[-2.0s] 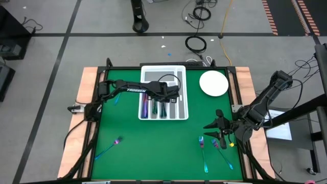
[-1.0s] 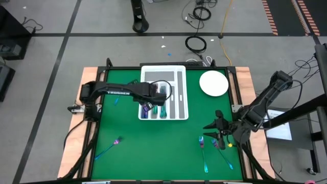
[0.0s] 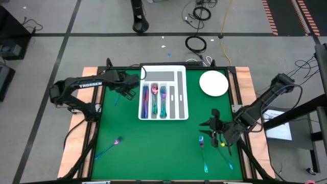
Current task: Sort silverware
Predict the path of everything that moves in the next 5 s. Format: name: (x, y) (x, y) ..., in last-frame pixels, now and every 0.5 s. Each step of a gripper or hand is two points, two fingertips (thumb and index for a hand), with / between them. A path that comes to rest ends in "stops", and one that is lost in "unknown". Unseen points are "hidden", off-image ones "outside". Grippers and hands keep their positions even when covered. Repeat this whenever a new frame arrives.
iridescent fork: (122, 93) (122, 93) (122, 93) (122, 93) (122, 92) (123, 90) (133, 91) (148, 94) (156, 97) (162, 98) (163, 100)
robot's left gripper: (120, 87)/(125, 91) (118, 87)/(122, 90) (119, 88)/(123, 90) (120, 90)/(124, 92) (122, 91)/(124, 92) (123, 90)/(123, 91) (130, 85)/(130, 85) (149, 87)/(149, 87) (156, 90)/(156, 90) (164, 96)/(164, 96) (165, 96)/(165, 96)
robot's right gripper: (199, 130)/(199, 125) (196, 124)/(196, 119) stops

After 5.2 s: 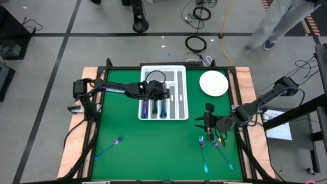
hand on the left: outside (251, 19)/(245, 23) (251, 19)/(246, 22) (257, 16)/(252, 18) (267, 17)/(262, 20) (277, 15)/(273, 18) (279, 4)/(275, 6) outside outside outside outside
hand on the right: outside (306, 32)/(302, 36) (269, 36)/(266, 42) (269, 42)/(267, 46) (277, 39)/(277, 44) (295, 30)/(297, 35) (314, 24)/(315, 29) (316, 19)/(318, 24) outside outside outside
robot's left gripper: (164, 96)/(164, 96) (164, 98)/(164, 98) (163, 101)/(165, 101) (167, 96)/(170, 96) (145, 103)/(148, 106) (121, 123)/(123, 127) (110, 140)/(113, 143) (108, 145)/(111, 148) (112, 145)/(114, 149) stops

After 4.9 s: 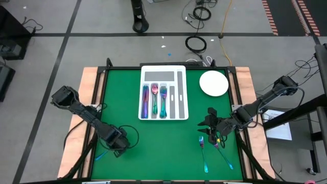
iridescent fork: (109, 149) (114, 151) (136, 134) (158, 118) (163, 104) stops
robot's left gripper: (113, 146)/(113, 146) (117, 148)/(117, 148) (138, 139)/(138, 139) (159, 113)/(159, 113) (163, 101)/(163, 101) (163, 98)/(163, 98) (163, 98)/(163, 98) (162, 99)/(165, 99) (166, 91)/(170, 93) (176, 115)/(177, 120) (181, 123)/(181, 128)
robot's right gripper: (197, 130)/(198, 126) (197, 130)/(197, 126) (197, 130)/(197, 126) (197, 130)/(197, 126) (197, 130)/(197, 126) (196, 127)/(196, 122) (194, 122)/(195, 117) (195, 122)/(195, 117) (196, 123)/(196, 118) (208, 134)/(209, 130) (220, 143)/(223, 140)

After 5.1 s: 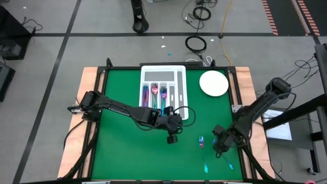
iridescent fork: (222, 154) (222, 153) (220, 151) (211, 140) (202, 130) (197, 127) (195, 126) (185, 111) (174, 94) (164, 97) (163, 103)
robot's left gripper: (181, 123)/(181, 128) (181, 123)/(182, 128) (182, 123)/(182, 129) (188, 123)/(190, 127) (194, 117)/(196, 120) (193, 114)/(196, 117) (194, 114)/(194, 114) (191, 103)/(191, 103) (178, 88)/(178, 88) (167, 92)/(167, 92) (168, 98)/(168, 98)
robot's right gripper: (220, 145)/(223, 142) (220, 151)/(222, 148) (219, 148)/(220, 148) (206, 133)/(206, 133) (198, 121)/(198, 121) (192, 119)/(192, 119) (192, 119)/(192, 118) (193, 121)/(195, 116) (199, 123)/(200, 118) stops

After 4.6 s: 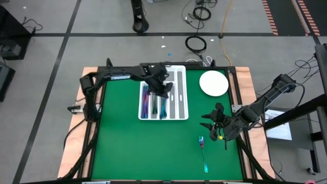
robot's left gripper: (168, 97)/(168, 97) (167, 95)/(167, 95) (166, 93)/(167, 93) (163, 89)/(166, 88) (175, 83)/(177, 85) (171, 85)/(174, 87) (170, 87)/(172, 89) (169, 89)/(172, 91) (168, 89)/(169, 91) (167, 90)/(168, 90) (163, 84)/(163, 84)
robot's right gripper: (200, 123)/(201, 117) (201, 122)/(202, 117) (201, 122)/(202, 117) (201, 123)/(202, 117) (200, 122)/(201, 116) (197, 118)/(199, 112) stops

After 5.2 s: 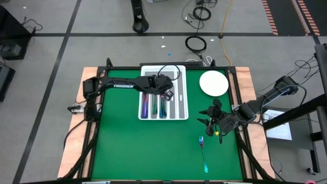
robot's left gripper: (164, 87)/(164, 87) (162, 87)/(166, 89) (162, 88)/(166, 90) (162, 88)/(166, 90) (166, 87)/(166, 87) (164, 84)/(165, 84) (166, 89)/(166, 89) (166, 92)/(166, 92) (163, 90)/(163, 91) (160, 87)/(163, 88) (167, 96)/(169, 99)
robot's right gripper: (197, 118)/(199, 113) (197, 119)/(199, 113) (197, 119)/(199, 113) (197, 119)/(199, 113) (197, 119)/(199, 113) (197, 119)/(199, 114) (199, 122)/(201, 116) (201, 126)/(202, 121) stops

